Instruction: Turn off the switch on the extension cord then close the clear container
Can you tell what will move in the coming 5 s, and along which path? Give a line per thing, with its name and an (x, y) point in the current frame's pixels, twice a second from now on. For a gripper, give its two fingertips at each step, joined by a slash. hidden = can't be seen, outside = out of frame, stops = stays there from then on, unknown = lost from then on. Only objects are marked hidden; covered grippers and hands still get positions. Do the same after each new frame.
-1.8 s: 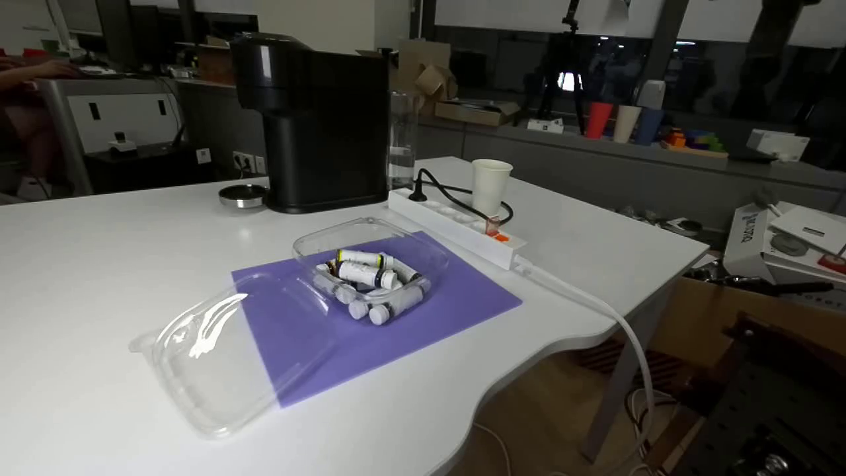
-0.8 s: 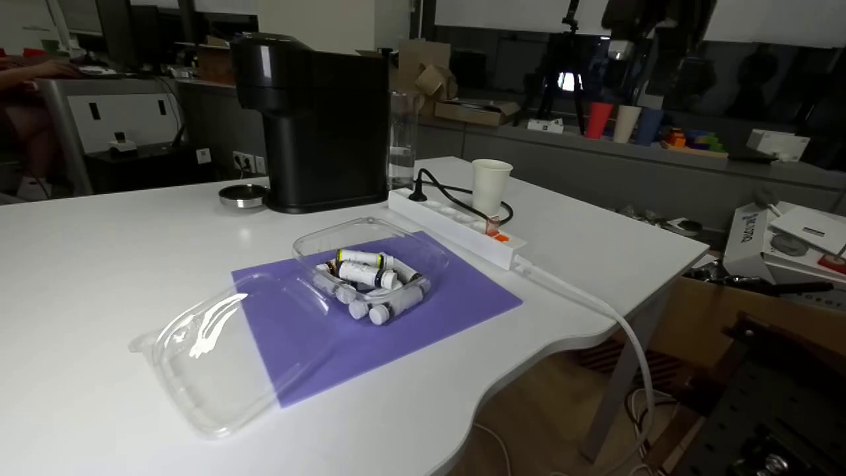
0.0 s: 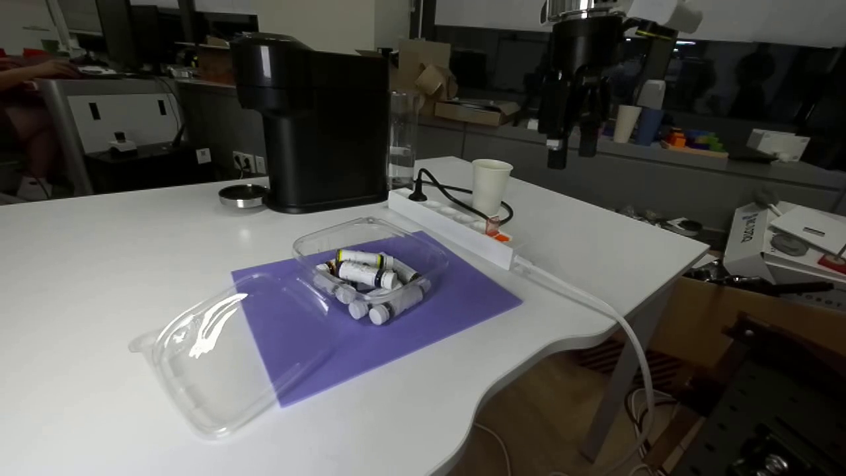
gripper: (585, 157)/(559, 168) (566, 171)/(543, 186) (533, 206)/(523, 213) (502, 221)/(502, 221) (501, 226)/(501, 226) (504, 237)/(504, 237) (504, 236)/(504, 237) (505, 238)/(505, 238) (502, 237)/(502, 237) (488, 216)/(484, 219) (475, 187)/(466, 201)

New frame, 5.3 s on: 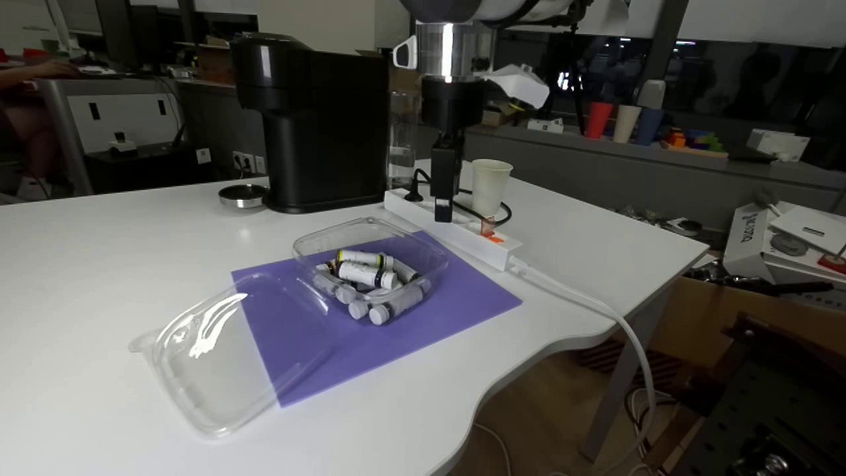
clear hinged plastic container: (293, 317) (293, 317) (293, 317) (293, 317) (293, 317) (293, 316) (293, 314) (290, 308) (285, 291) (304, 279) (323, 267)
gripper: (451, 195)/(446, 220) (389, 238)/(392, 282) (383, 240)/(386, 285) (369, 234)/(386, 282) (302, 261)/(332, 318) (286, 307)/(321, 369) (285, 321)/(328, 381) (252, 302)/(299, 360) (199, 275)/(241, 339) (190, 217)/(217, 289) (277, 197)/(278, 267)

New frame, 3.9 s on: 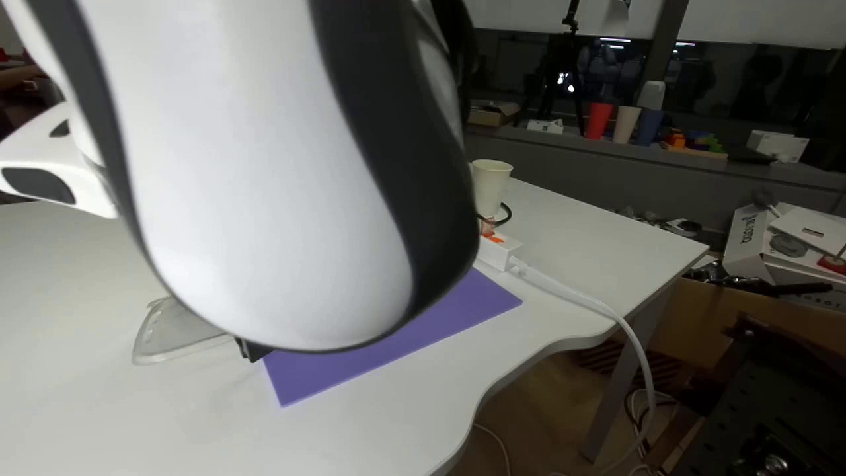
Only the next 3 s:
clear hinged plastic container: (283, 292) (302, 280) (321, 268) (338, 258) (352, 254) (361, 259) (364, 264)
gripper: (205, 282)/(249, 345) (185, 223)/(214, 295) (267, 199)/(272, 270) (295, 147)/(274, 213) (325, 131)/(291, 191) (406, 143)/(369, 191) (443, 178)/(402, 216)

